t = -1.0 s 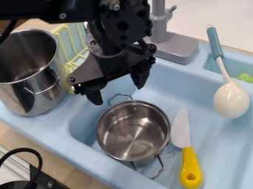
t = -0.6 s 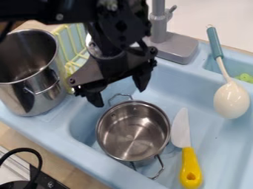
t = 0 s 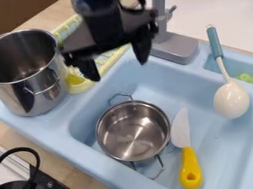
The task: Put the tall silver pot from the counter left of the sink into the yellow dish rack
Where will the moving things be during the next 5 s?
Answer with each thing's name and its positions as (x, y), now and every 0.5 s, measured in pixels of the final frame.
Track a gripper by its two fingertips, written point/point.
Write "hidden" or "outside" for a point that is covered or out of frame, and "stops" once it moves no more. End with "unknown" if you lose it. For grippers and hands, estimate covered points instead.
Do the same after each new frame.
tall silver pot: (28, 72) (28, 72) (28, 72) (28, 72) (28, 71) (28, 68) (35, 56) (43, 41) (57, 31) (77, 28) (82, 37)
black robot gripper: (96, 80)/(143, 64) (75, 59)/(126, 42) (41, 47)/(96, 40) (42, 57)/(95, 51) (45, 61)/(91, 58) (50, 62)/(89, 67) (57, 51)/(88, 56) (66, 37)/(87, 41) (79, 27)/(93, 31) (98, 25)/(111, 28) (101, 33)/(115, 36)

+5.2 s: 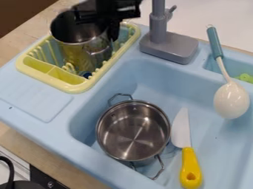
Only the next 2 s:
tall silver pot: (82, 42) (84, 45) (84, 48) (88, 47) (88, 47)
black robot gripper: (101, 37)/(114, 41) (102, 41)/(116, 44) (92, 47)/(116, 43) (80, 49)/(116, 39) (72, 52)/(112, 43)

